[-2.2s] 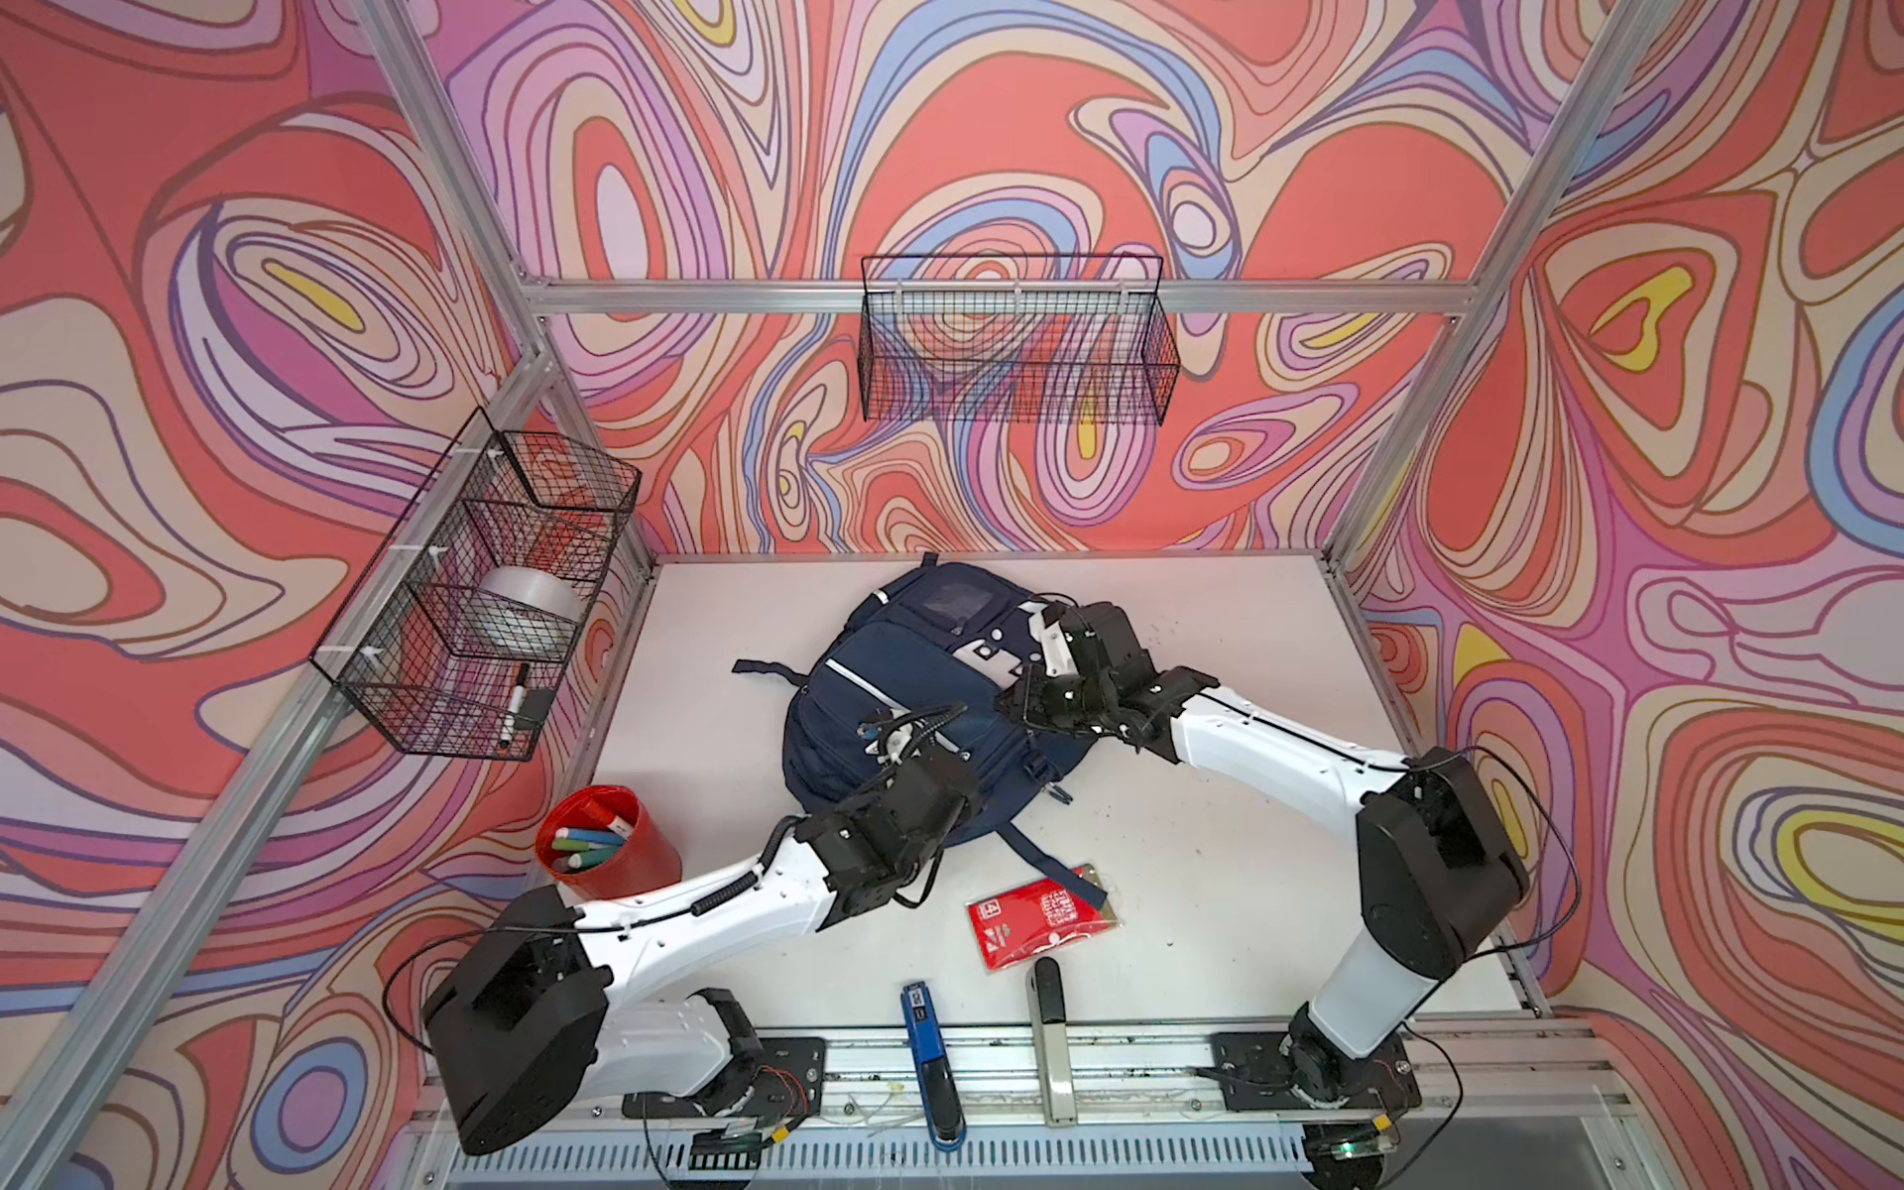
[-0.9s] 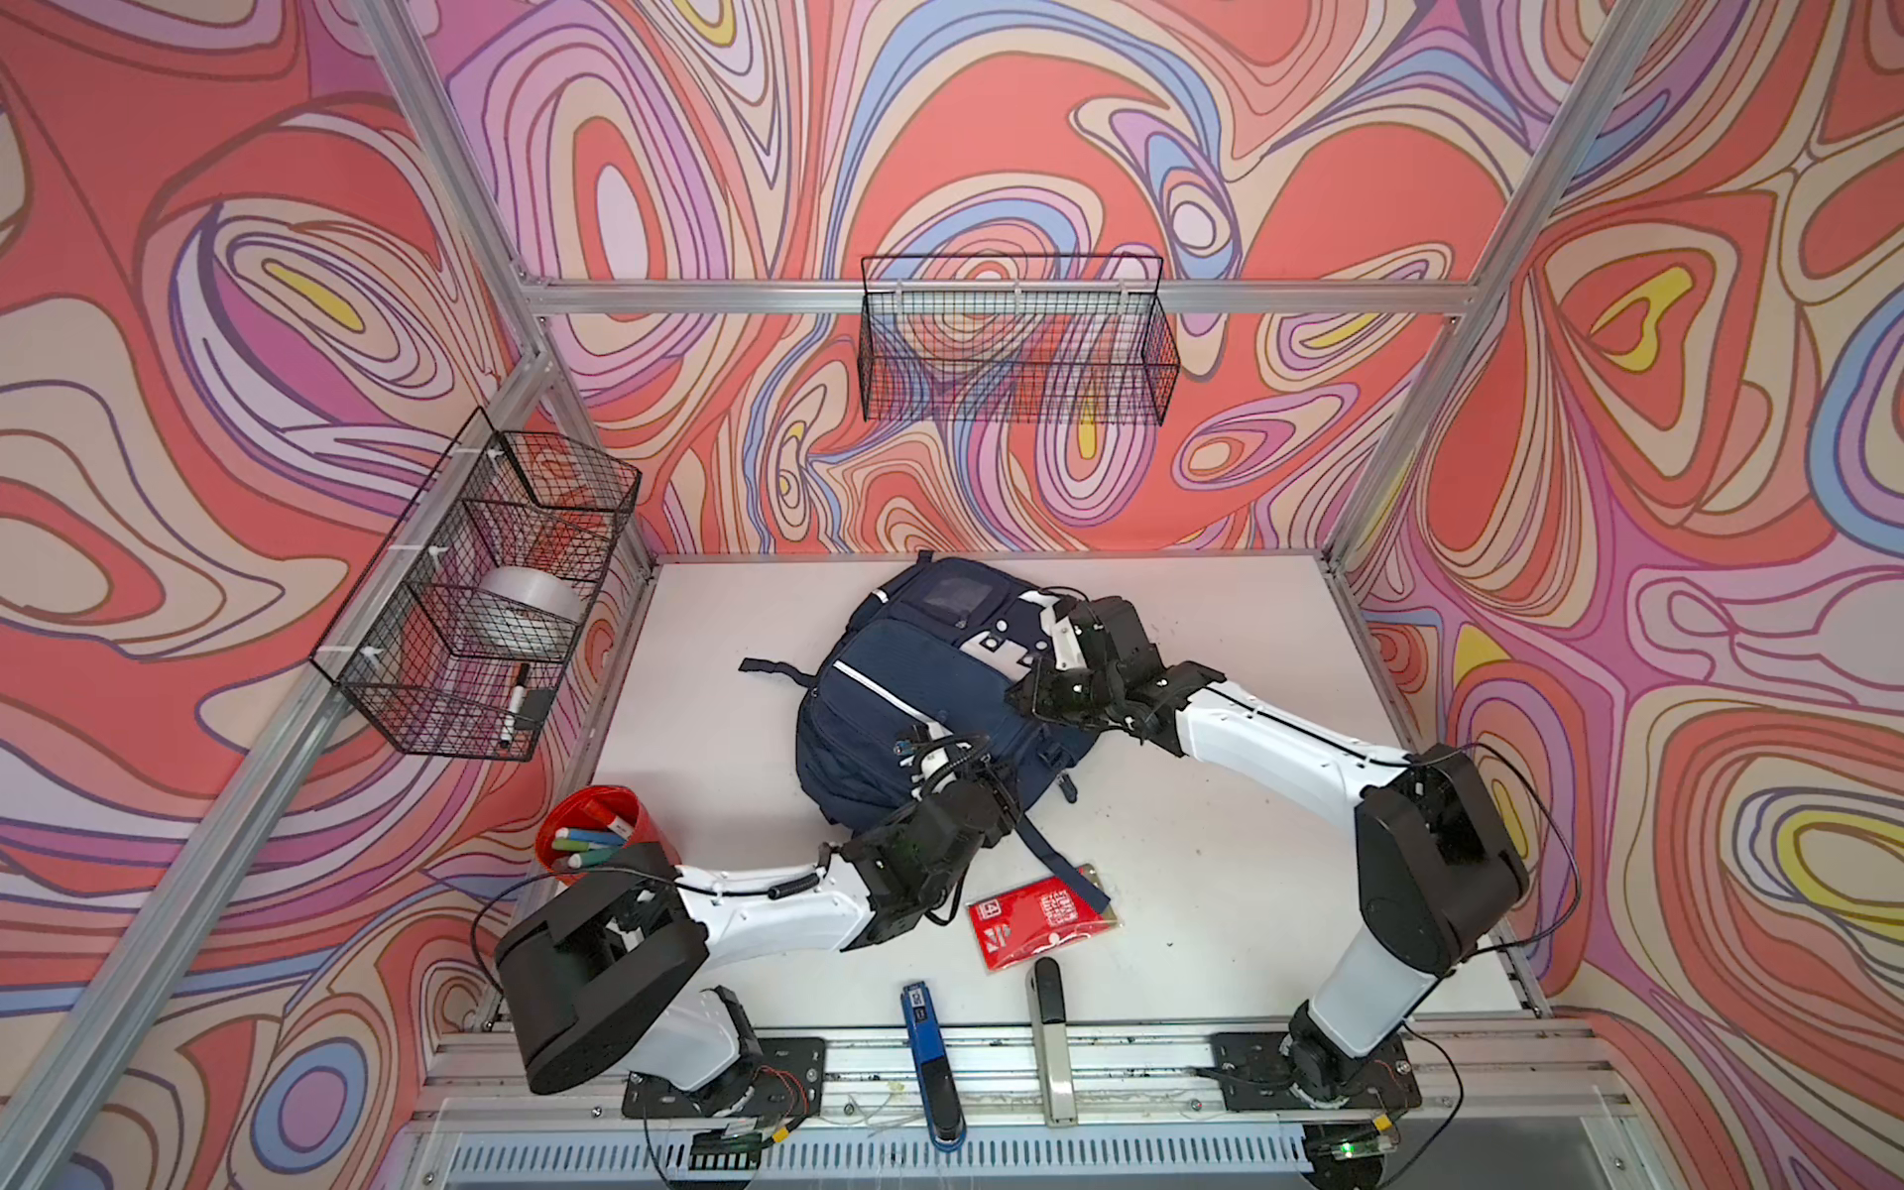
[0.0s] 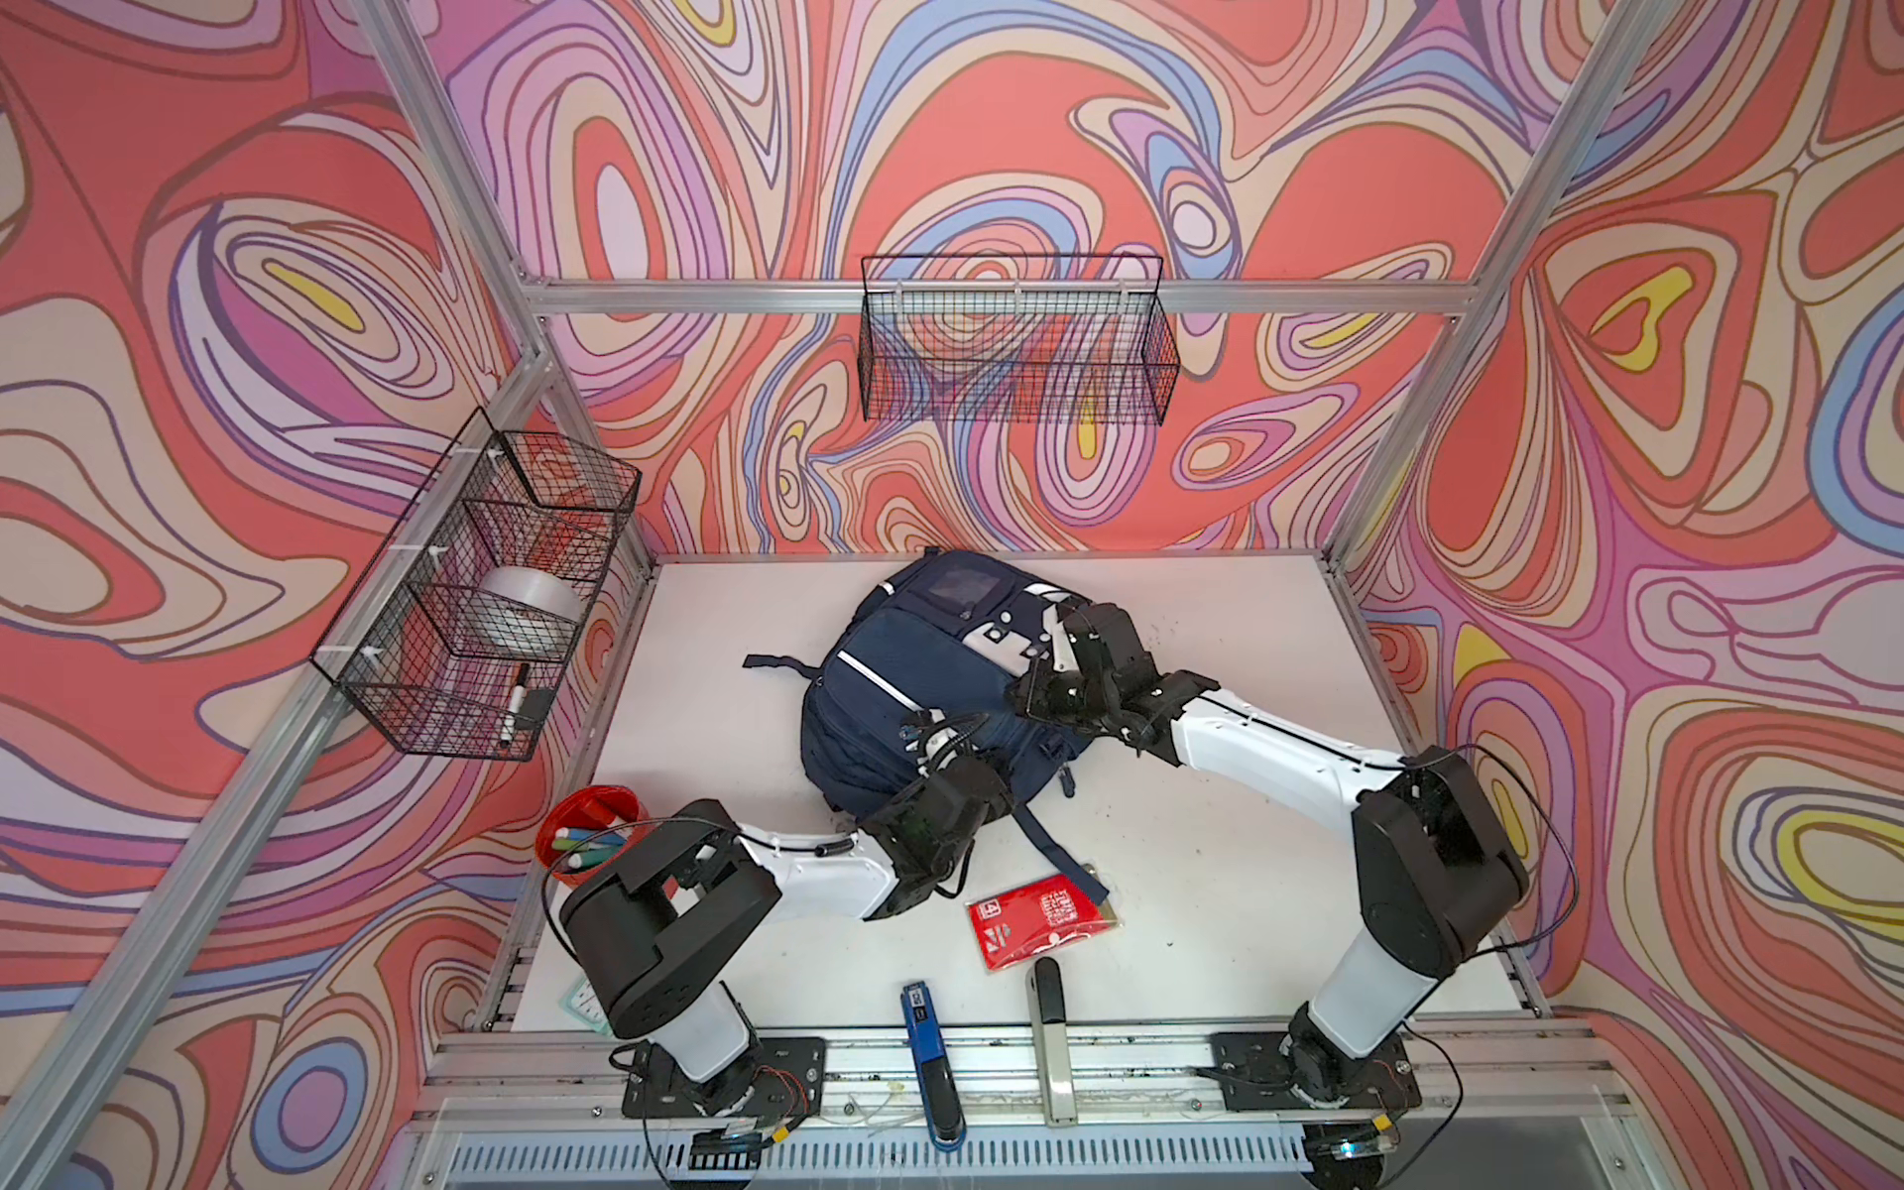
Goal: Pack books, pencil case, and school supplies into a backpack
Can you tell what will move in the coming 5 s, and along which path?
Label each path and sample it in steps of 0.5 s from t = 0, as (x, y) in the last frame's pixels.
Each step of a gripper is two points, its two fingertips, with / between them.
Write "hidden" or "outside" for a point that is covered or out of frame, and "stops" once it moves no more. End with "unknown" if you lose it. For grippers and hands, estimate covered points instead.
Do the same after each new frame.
left gripper: (985, 747)/(1003, 756) (972, 739)/(988, 750) (963, 743)/(976, 757) (956, 751)/(966, 768) (950, 760)/(957, 775) (942, 766)/(948, 781) (919, 769)/(926, 784) (895, 766)/(904, 781) (869, 768)/(877, 783) (861, 777)/(868, 792) (862, 782)/(868, 797)
right gripper: (1014, 687)/(1020, 705) (1020, 675)/(1026, 703) (1007, 688)/(1011, 720) (978, 725)/(982, 750) (963, 749)/(969, 770) (956, 757)/(962, 776) (953, 752)/(959, 773) (956, 746)/(962, 766) (941, 754)/(946, 775) (900, 779)/(901, 800) (877, 788)/(877, 809)

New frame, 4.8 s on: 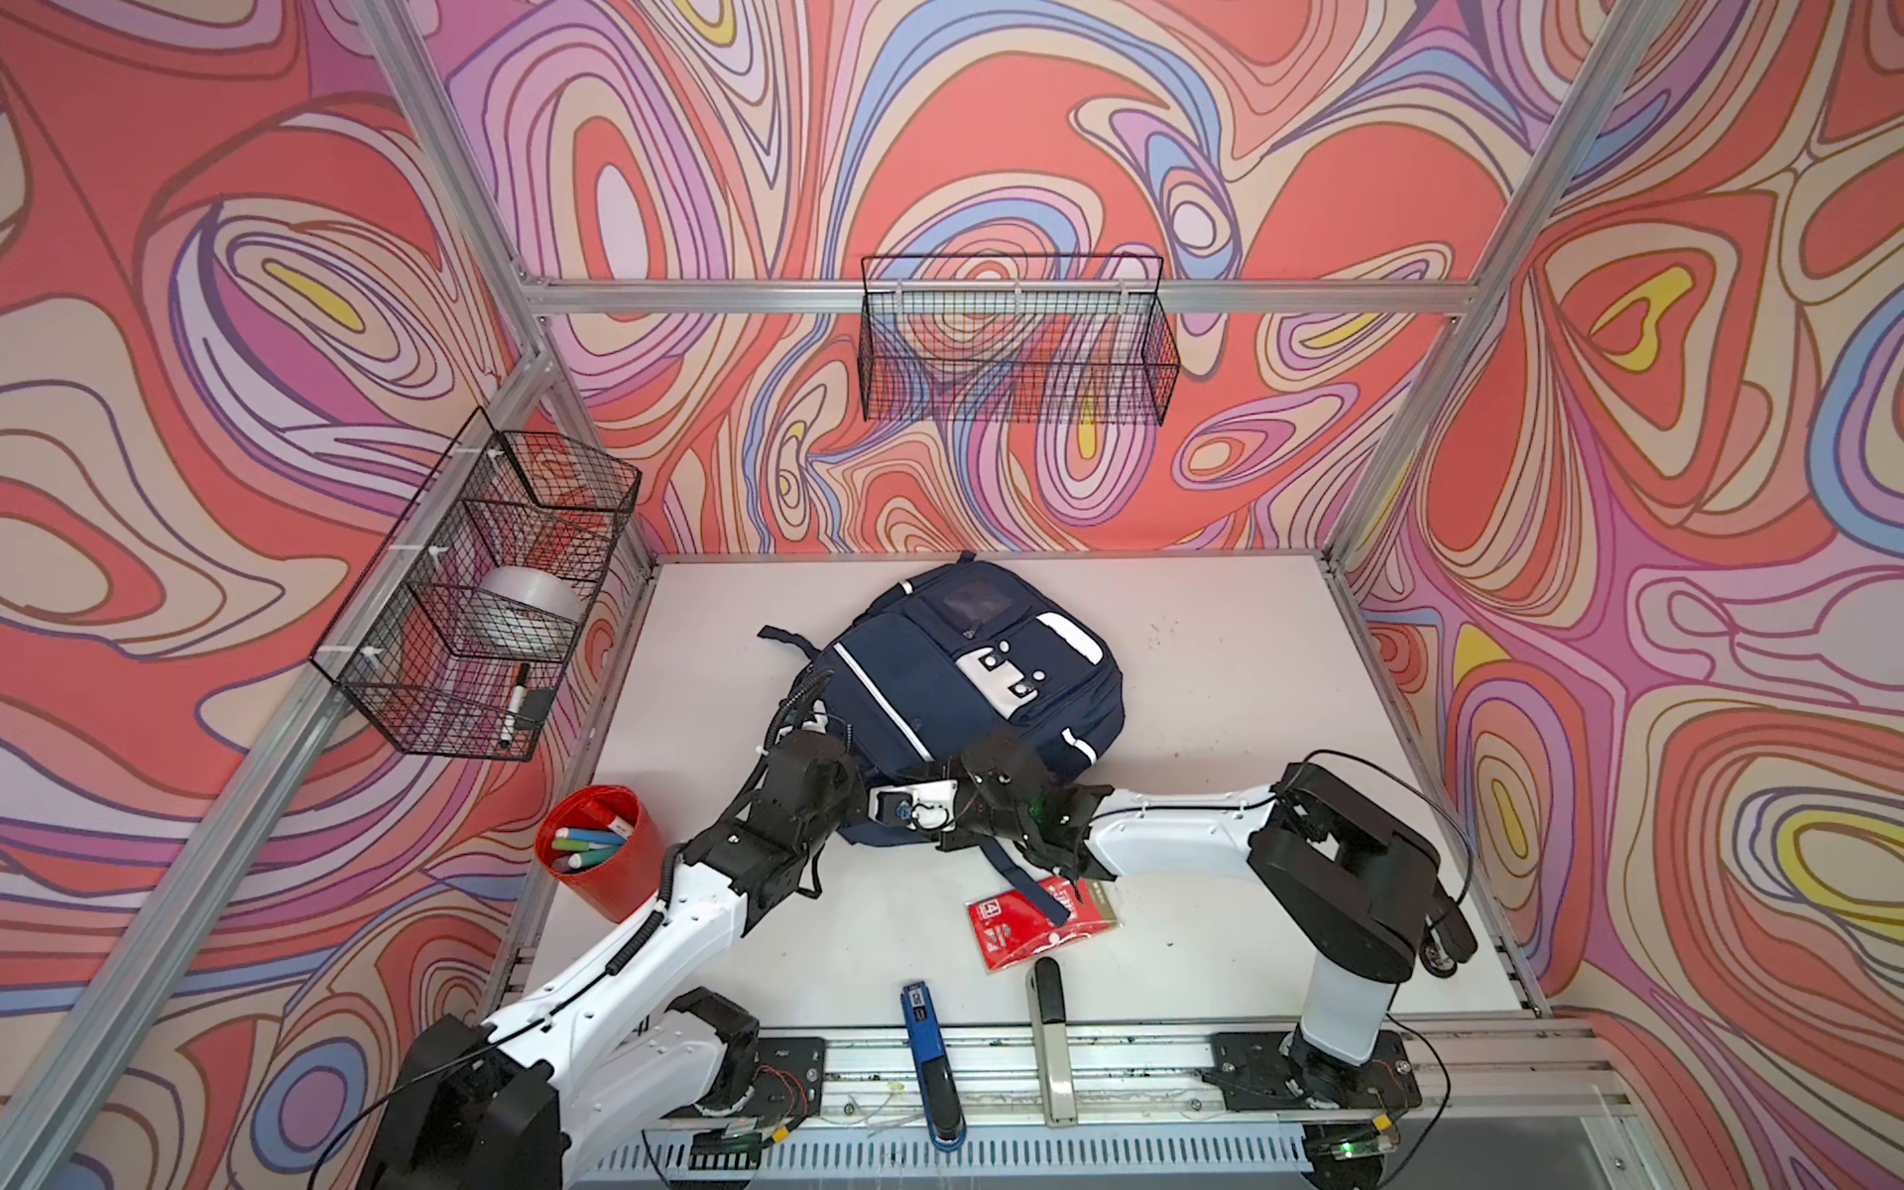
left gripper: (857, 782)/(863, 797) (869, 782)/(875, 797) (901, 771)/(901, 794) (904, 794)/(901, 815) (898, 791)/(898, 809) (901, 773)/(901, 791) (886, 753)/(886, 771) (887, 750)/(887, 769) (912, 773)/(912, 793) (908, 779)/(908, 799) (890, 768)/(890, 788)
right gripper: (875, 794)/(875, 815) (881, 779)/(881, 800) (913, 744)/(910, 765) (916, 741)/(913, 762) (919, 741)/(916, 762) (940, 744)/(934, 765) (987, 723)/(979, 742) (999, 716)/(991, 735) (959, 730)/(955, 750) (943, 746)/(941, 767) (950, 759)/(950, 779)

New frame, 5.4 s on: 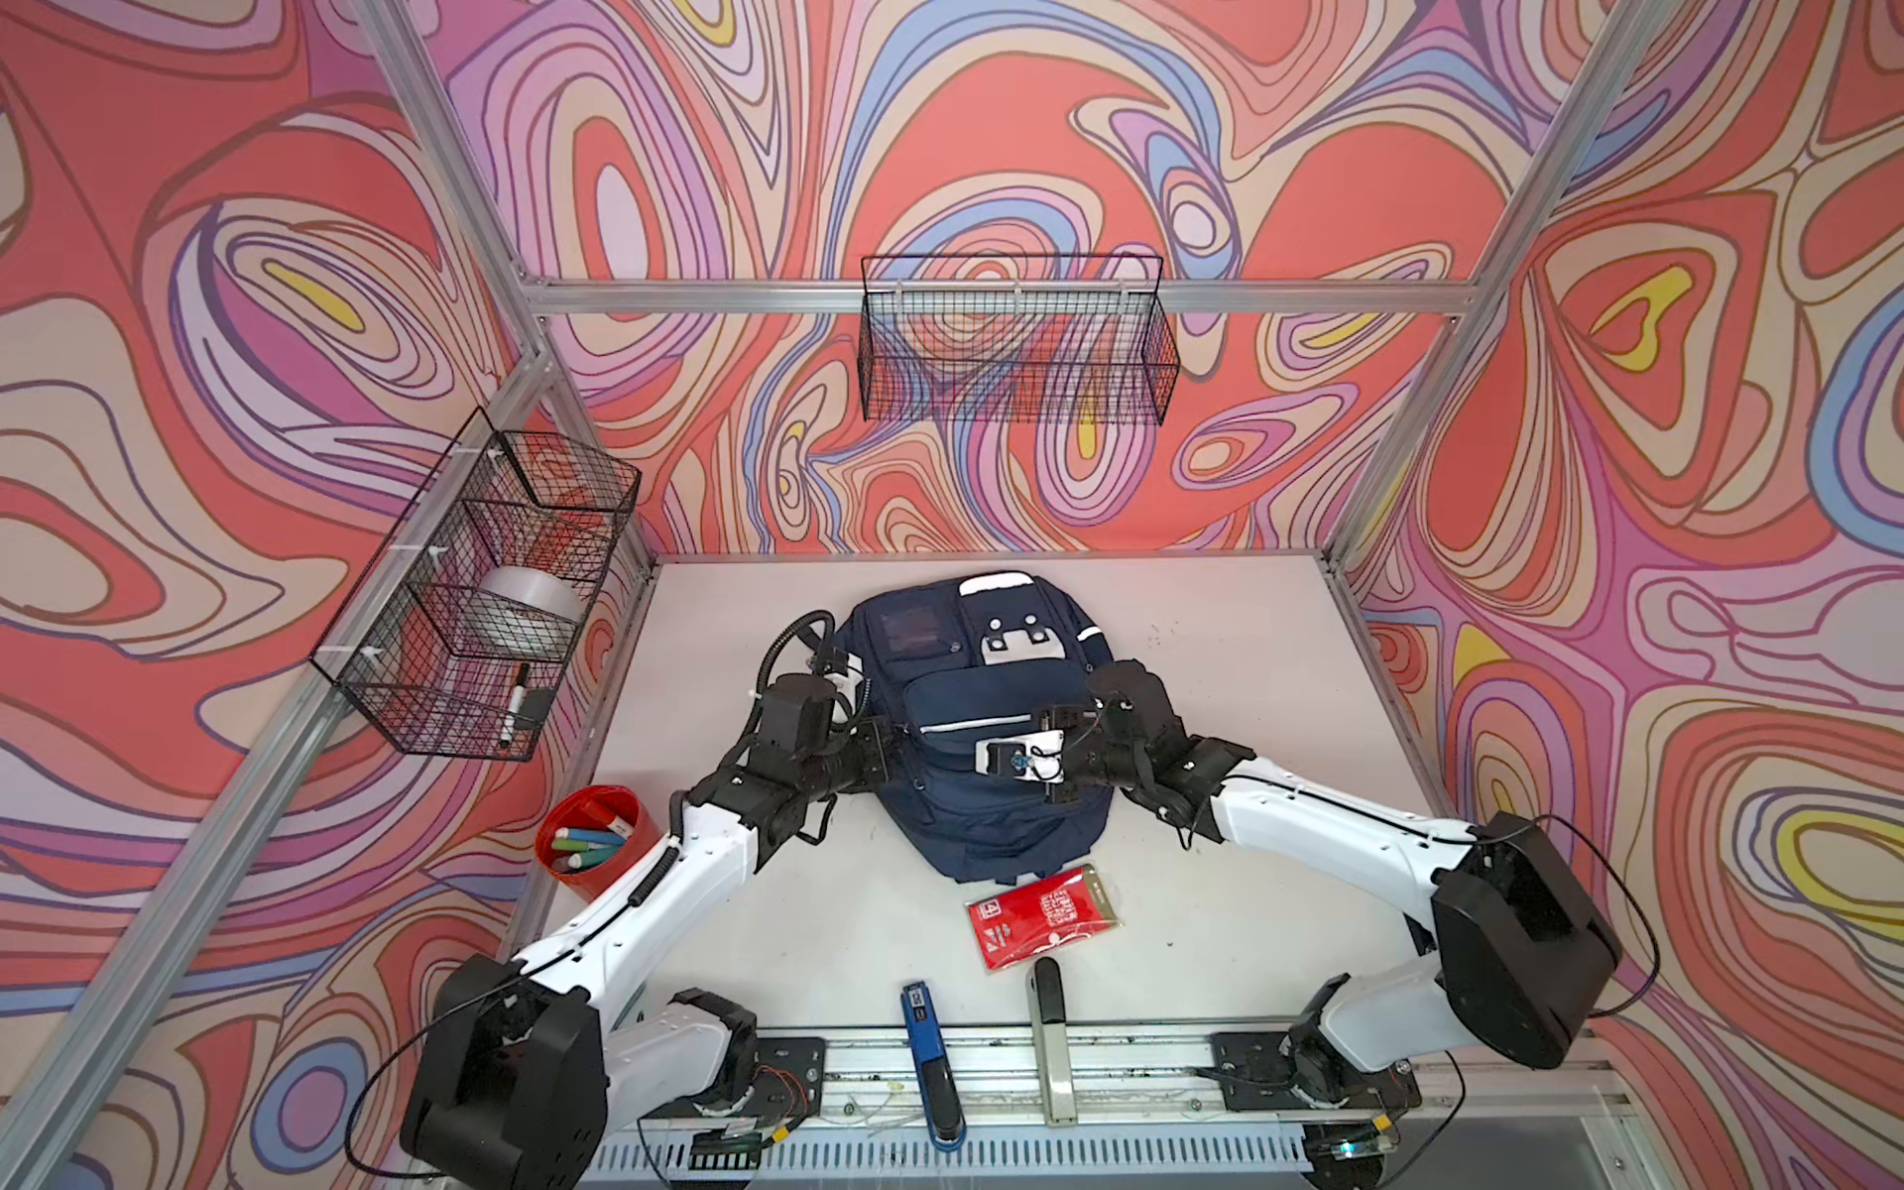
flat red stationery packet: (1041, 916) (1041, 916) (1041, 916) (1041, 916) (1041, 916) (1068, 909) (1105, 897) (1113, 892) (1120, 888) (1128, 887) (1139, 884)
left gripper: (890, 744)/(890, 765) (866, 705)/(869, 726) (974, 741)/(962, 771) (998, 820)/(975, 854) (985, 895)/(958, 931) (1020, 910)/(995, 946) (1072, 897)/(1049, 933) (1095, 878)/(1074, 912) (1117, 858)/(1099, 891) (1139, 866)/(1122, 898) (1147, 869)/(1132, 899)
right gripper: (979, 747)/(979, 768) (991, 738)/(991, 759) (1059, 740)/(1063, 763) (1104, 816)/(1115, 843) (1105, 884)/(1125, 910) (1107, 897)/(1128, 921) (1120, 896)/(1138, 920) (1129, 884)/(1147, 906) (1138, 871)/(1156, 892) stops

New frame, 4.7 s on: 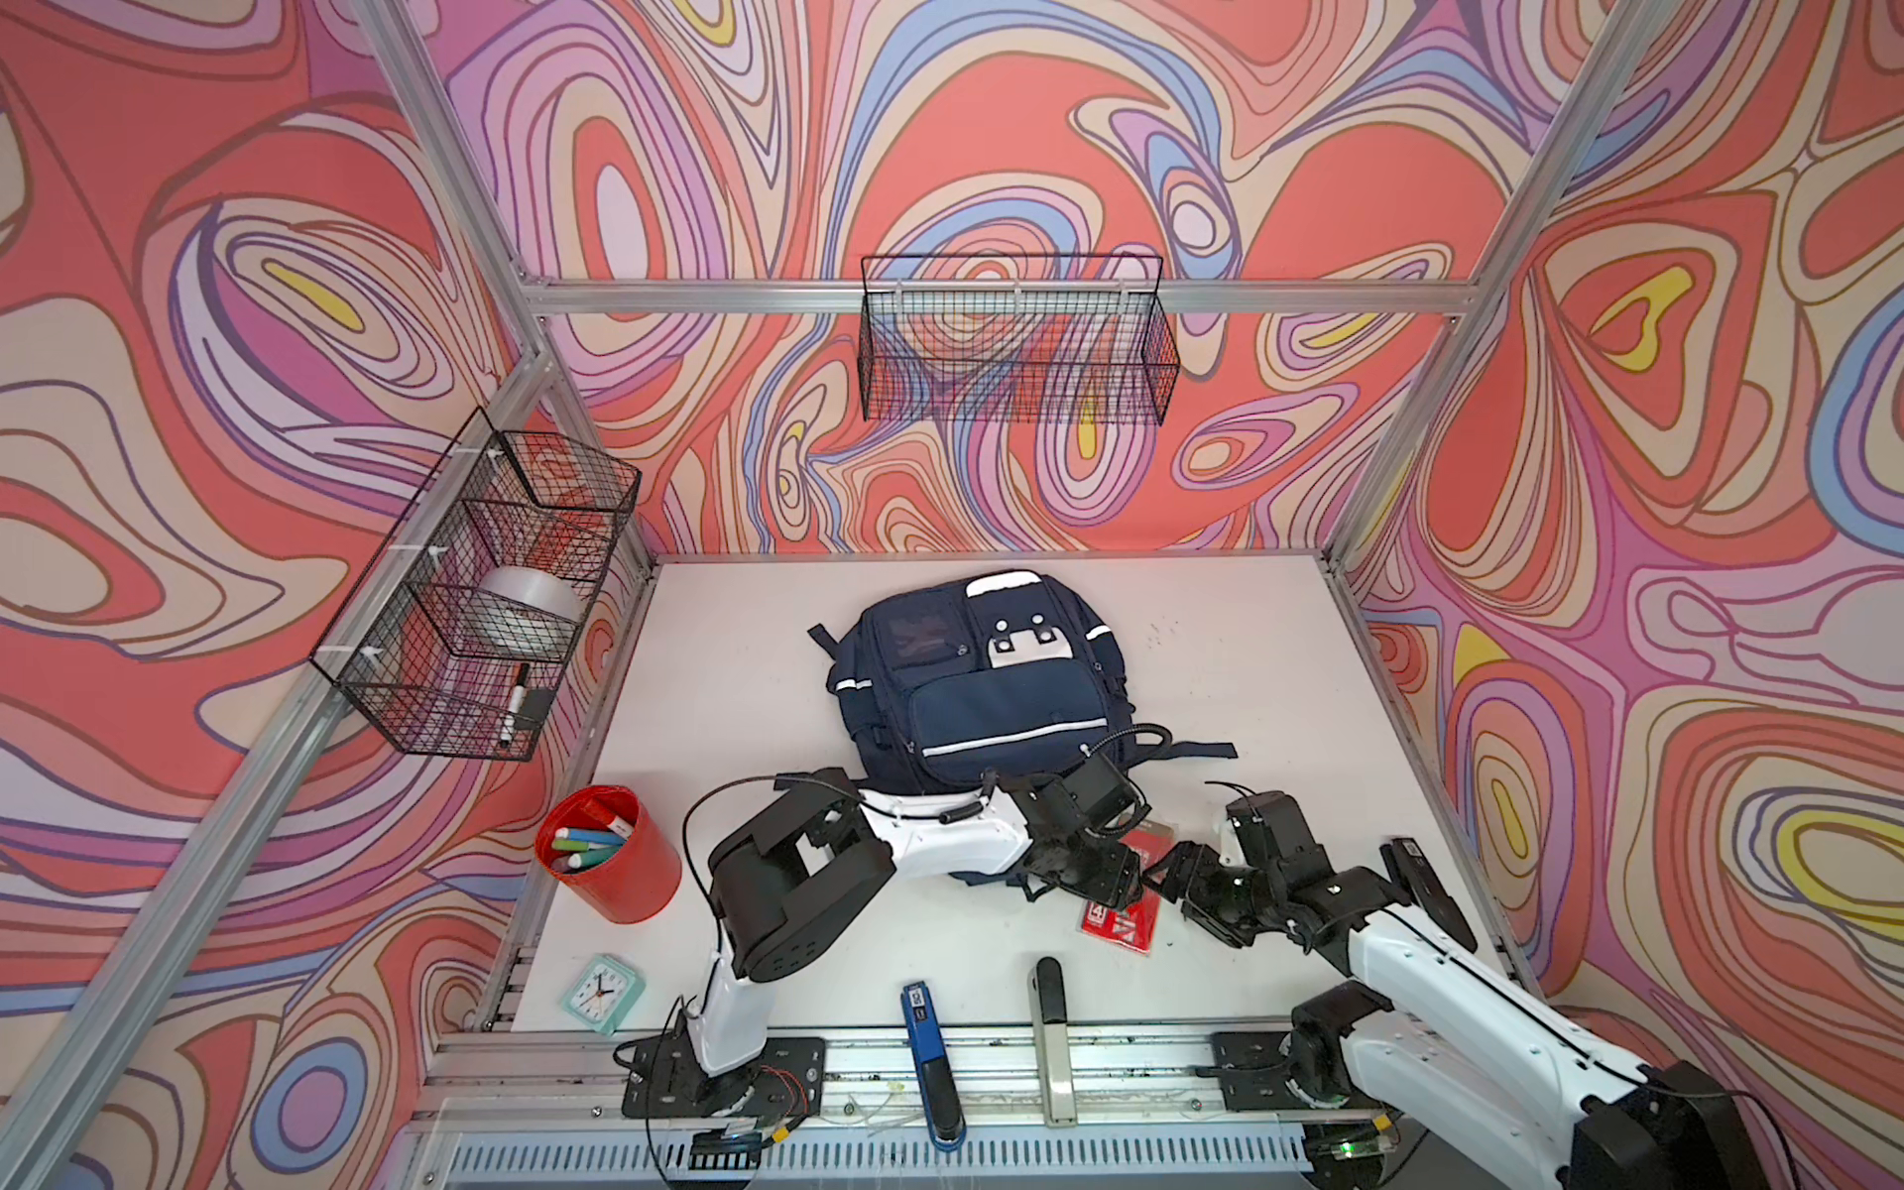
flat red stationery packet: (1131, 887) (1145, 882) (1158, 871) (1160, 841) (1162, 810) (1148, 791) (1107, 768) (1068, 741) hidden hidden (1065, 720)
left gripper: (1148, 872)/(1131, 904) (1147, 867)/(1132, 896) (1139, 856)/(1126, 882) (1107, 822)/(1088, 846) (1075, 787)/(1050, 809) (1066, 744)/(1040, 769) (1077, 694)/(1056, 718) (1085, 669)/(1068, 689) (1084, 659)/(1068, 678) stops
right gripper: (1145, 872)/(1160, 892) (1150, 870)/(1165, 889) (1154, 863)/(1169, 880) (1154, 832)/(1168, 849) (1154, 801)/(1167, 819) (1141, 784)/(1154, 801) (1107, 759)/(1120, 778) (1068, 728)/(1080, 748) (1062, 717)/(1072, 738) (1059, 710)/(1068, 731) (1072, 719)/(1085, 742)

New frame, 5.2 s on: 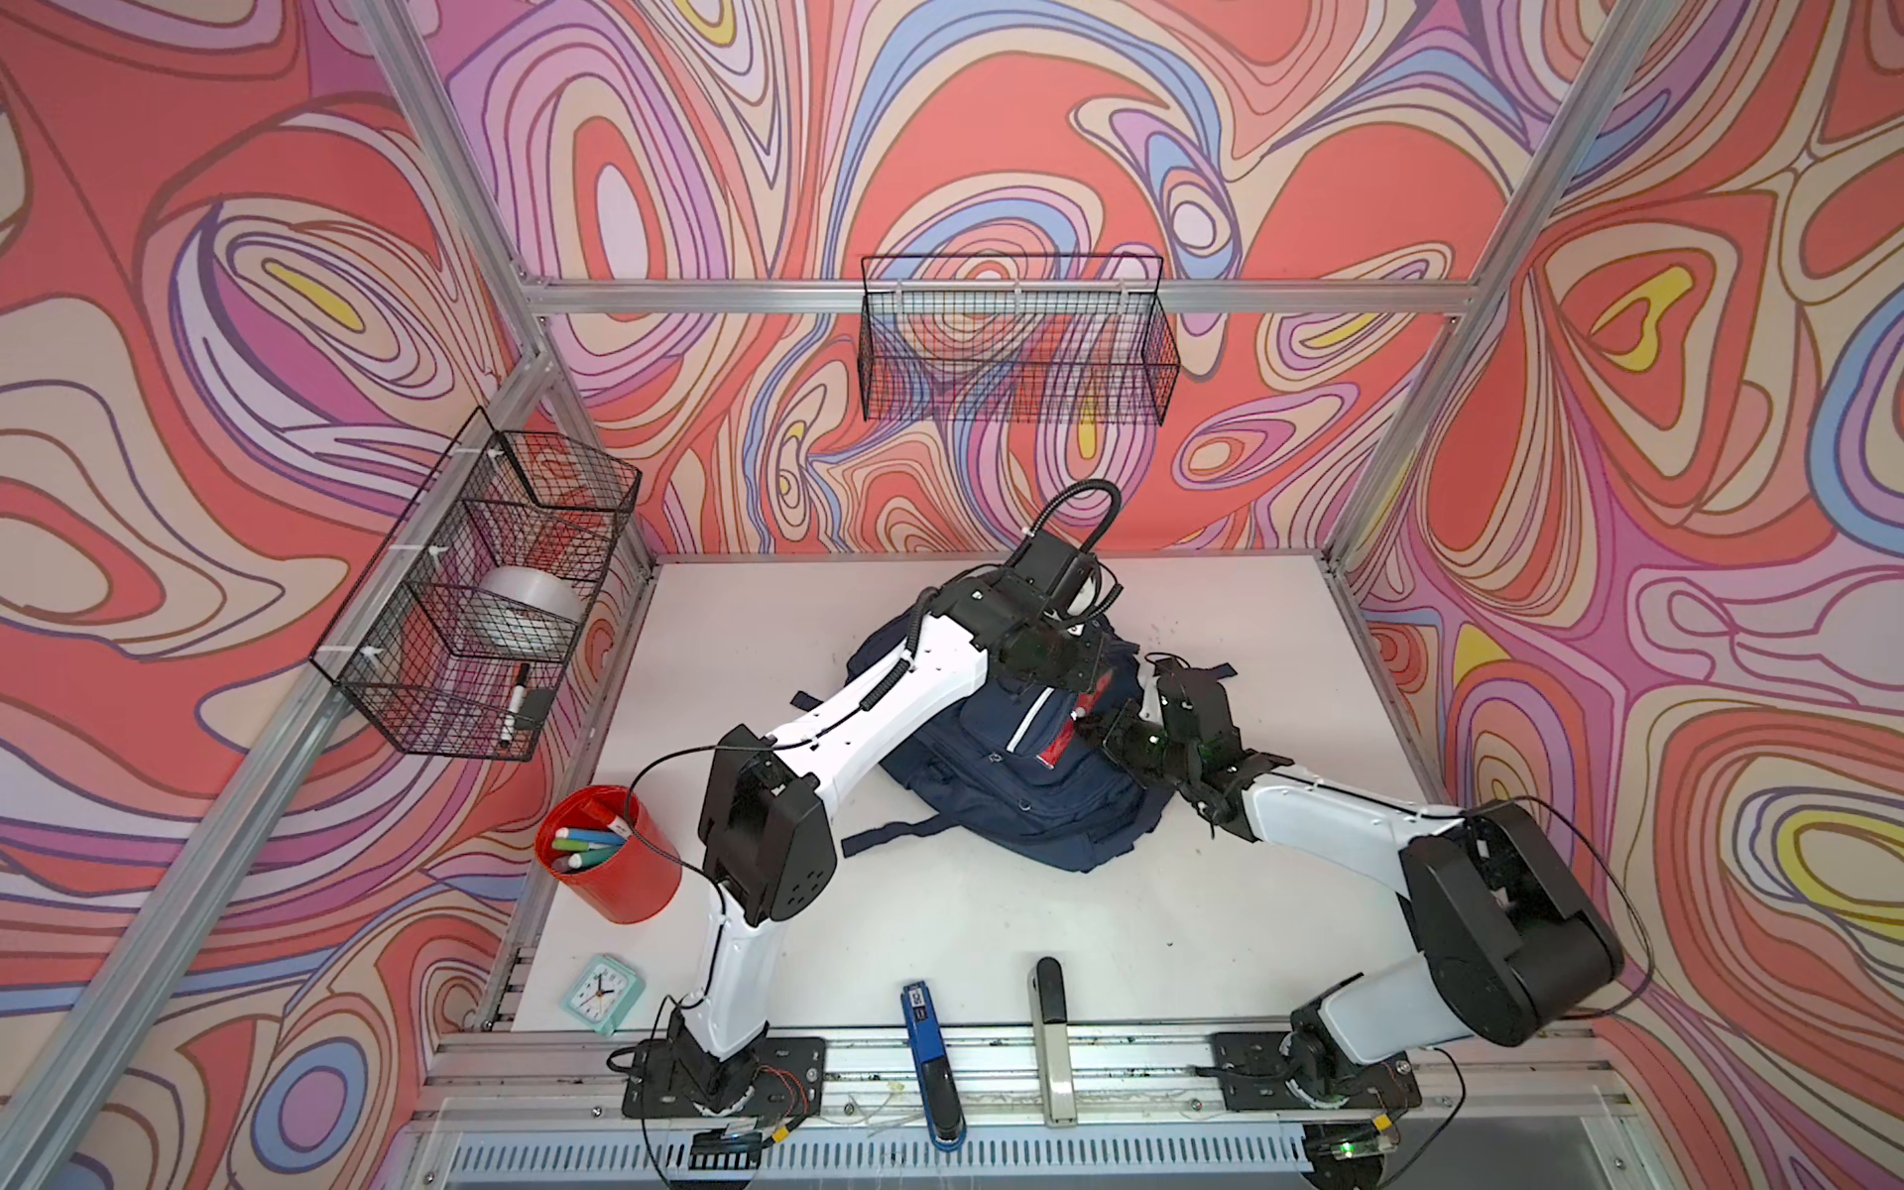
navy blue backpack: (1009, 726) (1014, 726) (1017, 718) (1023, 714) (1033, 710) (1053, 708) stops
left gripper: (1089, 654)/(1074, 672) (1089, 646)/(1077, 669) (1026, 662)/(1014, 691) (998, 690)/(986, 714) (995, 709)/(982, 730) (1026, 714)/(1012, 735) (1039, 714)/(1024, 735) (1042, 714)/(1028, 735) (1043, 719)/(1028, 740) (1033, 727)/(1018, 748) (1020, 729)/(1006, 750)
right gripper: (1077, 723)/(1092, 747) (1110, 726)/(1122, 753) (1080, 783)/(1095, 810) (1077, 784)/(1089, 809) (1095, 778)/(1104, 801) (1107, 790)/(1116, 813) (1063, 772)/(1071, 795) (1075, 776)/(1081, 797) (1083, 782)/(1089, 802) (1111, 788)/(1117, 807) (1139, 782)/(1145, 803)

